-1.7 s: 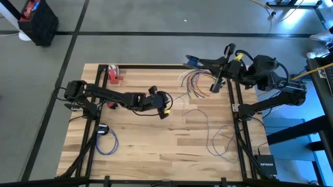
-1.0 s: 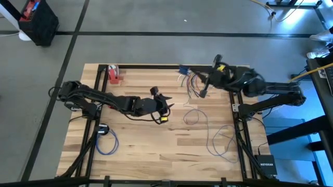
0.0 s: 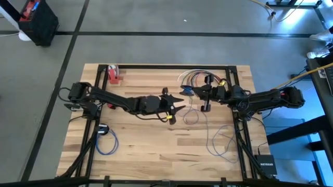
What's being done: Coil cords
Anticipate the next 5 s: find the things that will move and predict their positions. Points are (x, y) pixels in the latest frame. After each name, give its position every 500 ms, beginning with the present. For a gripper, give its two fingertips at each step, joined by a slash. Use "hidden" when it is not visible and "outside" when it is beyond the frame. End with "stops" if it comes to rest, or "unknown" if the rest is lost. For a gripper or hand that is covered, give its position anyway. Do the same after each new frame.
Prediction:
blue cord winder: (187, 91) (187, 91) (187, 92) (186, 92) (186, 92) (186, 93) (184, 92) (178, 93) (176, 90) (176, 88) (176, 87)
robot's left gripper: (184, 101)/(185, 106) (190, 103)/(191, 109) (191, 103)/(192, 108) (193, 105)/(193, 110) (194, 104)/(195, 109) (194, 107)/(194, 108) (173, 97)/(173, 97) (167, 89)/(167, 89) (180, 94)/(180, 94) (184, 93)/(184, 94) (182, 95)/(183, 98)
robot's right gripper: (193, 88)/(193, 88) (192, 90)/(192, 89) (192, 90)/(192, 89) (192, 90)/(192, 90) (192, 90)/(192, 89) (192, 90)/(192, 89) (190, 91)/(190, 91) (183, 88)/(183, 88) (182, 86)/(182, 86) (181, 84)/(181, 84) (181, 84)/(181, 84)

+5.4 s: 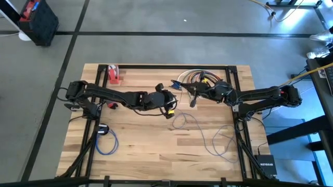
robot's left gripper: (176, 97)/(178, 101) (179, 103)/(180, 107) (182, 105)/(182, 107) (179, 102)/(179, 102) (171, 99)/(171, 99) (168, 92)/(168, 93) (179, 93)/(179, 93) (183, 93)/(184, 93) (183, 90)/(184, 93) (184, 95)/(185, 101) (182, 95)/(183, 100)
robot's right gripper: (181, 84)/(181, 84) (181, 84)/(181, 84) (181, 84)/(181, 84) (181, 87)/(181, 87) (186, 90)/(186, 90) (186, 89)/(186, 89) (182, 87)/(182, 87) stops

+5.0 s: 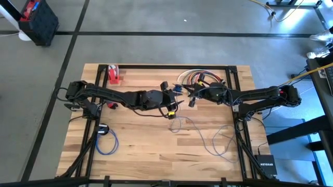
blue cord winder: (178, 89) (178, 90) (177, 90) (177, 89) (177, 90) (177, 92) (177, 94) (177, 94) (177, 95) (178, 98) (177, 98)
robot's left gripper: (182, 95)/(183, 100) (182, 95)/(183, 101) (181, 94)/(183, 100) (180, 93)/(180, 99) (181, 91)/(181, 97) (178, 92)/(179, 98) (178, 95)/(178, 95) (178, 95)/(178, 95) (178, 95)/(178, 95) (179, 100)/(179, 100) (179, 101)/(179, 101)
robot's right gripper: (182, 85)/(182, 85) (182, 85)/(182, 85) (180, 88)/(180, 88) (180, 88)/(180, 88) (180, 89)/(180, 89) (180, 89)/(180, 89) (180, 90)/(180, 90) (181, 90)/(181, 88) (193, 86)/(194, 81) (183, 97)/(183, 92) (180, 97)/(180, 96)

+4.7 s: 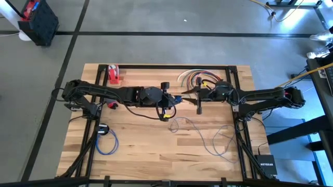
blue cord winder: (177, 99) (177, 98) (177, 92) (176, 86) stops
robot's left gripper: (179, 101)/(179, 101) (180, 100)/(180, 101) (180, 92)/(180, 96) (188, 92)/(190, 96) (188, 98)/(189, 102) (185, 101)/(186, 104) (177, 103)/(178, 106) (171, 104)/(172, 107) (173, 105)/(174, 109) (172, 102)/(173, 106) (175, 101)/(176, 105)
robot's right gripper: (182, 98)/(182, 93) (180, 96)/(180, 95) (181, 88)/(181, 88) (181, 83)/(181, 83) stops

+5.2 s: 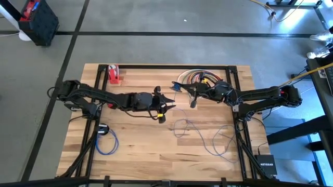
blue cord winder: (176, 87) (176, 87) (174, 88) (175, 89) (178, 91) (181, 93) (183, 94) (182, 95) (187, 96) (193, 97) (191, 100)
robot's left gripper: (175, 102)/(176, 105) (176, 103)/(176, 103) (184, 101)/(184, 101) (182, 97)/(182, 97) (179, 96)/(179, 96) (176, 96)/(176, 96) (171, 99)/(171, 99) (168, 98)/(168, 98) stops
robot's right gripper: (181, 85)/(181, 85) (181, 85)/(181, 85) (177, 88)/(177, 88) (177, 90)/(177, 90) (181, 91)/(181, 91) (185, 92)/(185, 92) (187, 93)/(187, 93) (187, 94)/(187, 94) (188, 95)/(188, 95) (197, 95)/(197, 95) (195, 98)/(195, 97)

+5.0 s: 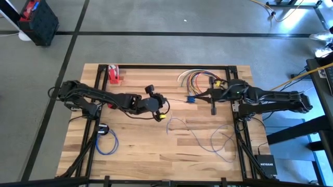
blue cord winder: (191, 100) (176, 94) (171, 89) (172, 85) (175, 82) (176, 78) (178, 76) (180, 74) (182, 73) stops
thin light grey cord: (201, 130) (200, 129) (201, 129) (202, 129) (202, 128) (202, 126) stops
robot's left gripper: (166, 98)/(166, 98) (165, 93)/(165, 93) (175, 96)/(175, 96) (176, 95)/(176, 95) (177, 94)/(177, 94) (177, 94)/(177, 95) (178, 94)/(178, 94) (178, 94)/(178, 94) (176, 95)/(177, 99) (177, 103)/(179, 107) (181, 100)/(182, 105)
robot's right gripper: (195, 98)/(195, 97) (180, 91)/(180, 90) (175, 87)/(175, 87) (175, 83)/(175, 83) (181, 77)/(181, 77) (183, 73)/(183, 73) (188, 69)/(188, 68) stops

